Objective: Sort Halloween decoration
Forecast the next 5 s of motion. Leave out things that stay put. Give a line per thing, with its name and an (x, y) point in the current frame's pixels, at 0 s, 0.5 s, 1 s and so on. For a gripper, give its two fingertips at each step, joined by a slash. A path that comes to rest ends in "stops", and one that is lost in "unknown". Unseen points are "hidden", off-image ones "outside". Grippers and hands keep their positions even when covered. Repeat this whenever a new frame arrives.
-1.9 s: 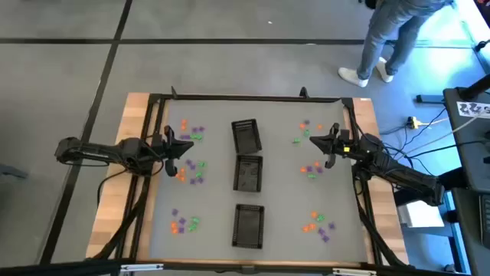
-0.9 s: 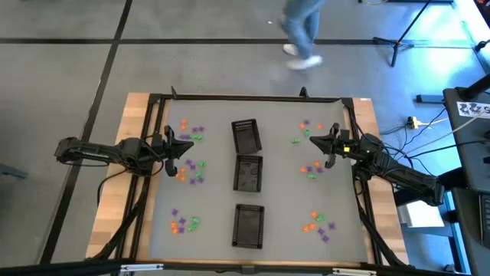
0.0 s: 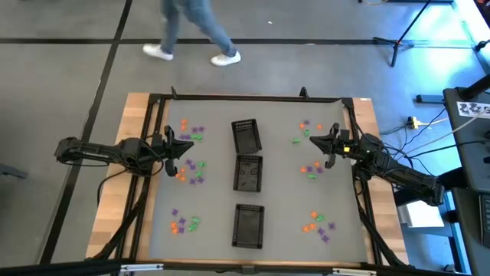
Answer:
robot's right gripper: (310, 138)/(310, 138) (310, 138)/(310, 138) (310, 138)/(310, 138) (310, 138)/(310, 138) (310, 138)/(310, 138) (310, 138)/(310, 138) (312, 134)/(312, 134) (316, 125)/(316, 125) (317, 125)/(317, 125) (314, 127)/(314, 127) (310, 131)/(311, 130)

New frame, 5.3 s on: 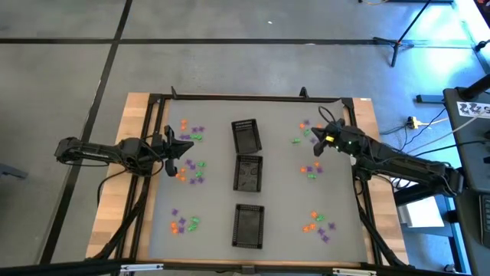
green Halloween figurine: (296, 141) (296, 141) (296, 141) (296, 141) (296, 141) (295, 141) (294, 140) (292, 138) hidden (255, 130) (245, 132)
robot's right gripper: (312, 129)/(312, 129) (315, 123)/(315, 123) (300, 130)/(305, 125) (292, 138)/(296, 133) (294, 138)/(298, 134) (295, 142)/(298, 138) (294, 140)/(296, 138) (288, 135)/(289, 134) (272, 126)/(273, 125) (256, 131)/(256, 130) (245, 134)/(246, 131)

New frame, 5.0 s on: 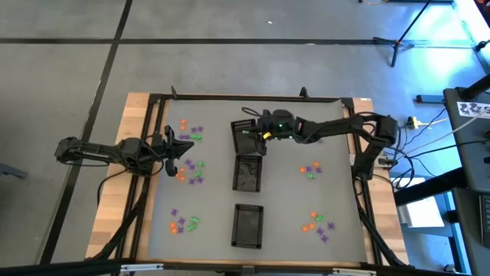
robot's right gripper: (245, 134)/(246, 131) (248, 131)/(250, 125) (263, 121)/(266, 114) (289, 112)/(294, 108) (301, 121)/(306, 117) (301, 123)/(306, 120) (298, 125)/(303, 121) (300, 124)/(300, 124) (299, 122)/(299, 122) (303, 128)/(307, 125) (302, 128)/(304, 127)

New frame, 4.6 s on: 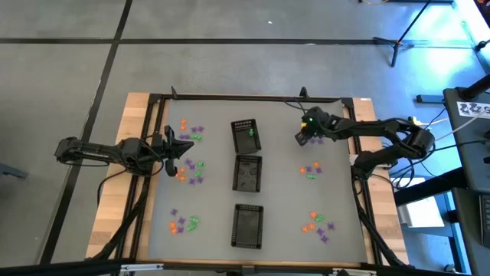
orange Halloween figurine: hidden hidden (280, 135) (267, 160) (256, 167) (250, 167) (245, 167) stops
robot's right gripper: (303, 130)/(307, 126) (302, 127)/(303, 127) (285, 131)/(285, 131) (267, 165)/(267, 165) (259, 167)/(259, 166) (250, 165)/(251, 162) (258, 151)/(260, 145) (297, 120)/(301, 116) (312, 127)/(317, 125) (314, 138)/(319, 136) (314, 140)/(319, 138)

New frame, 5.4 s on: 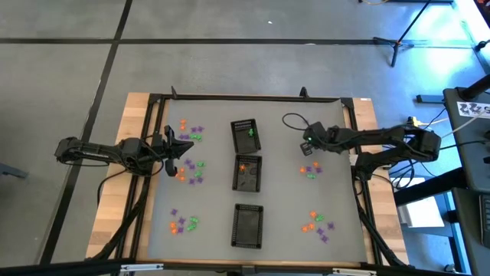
robot's right gripper: (315, 139)/(315, 138) (309, 135)/(309, 135) (270, 163)/(270, 163) (252, 206)/(252, 206) (245, 224)/(245, 222) (251, 222)/(252, 217) (266, 219)/(268, 214) (268, 217)/(269, 212) (285, 185)/(286, 179) (303, 155)/(304, 150) (311, 138)/(313, 133)

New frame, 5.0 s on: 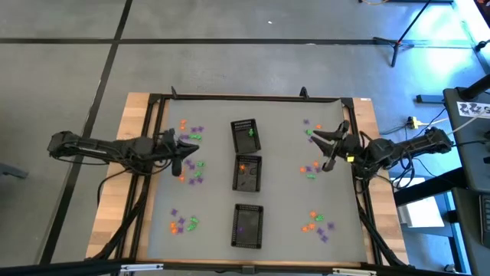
robot's left gripper: (199, 148)/(199, 148) (201, 146)/(201, 146) (197, 133)/(200, 136) (196, 135)/(200, 140) (195, 134)/(199, 139) (197, 137)/(200, 140) (206, 136)/(206, 136) (207, 132)/(207, 132) (201, 131)/(205, 134) (202, 135)/(207, 137) (207, 136)/(209, 137)

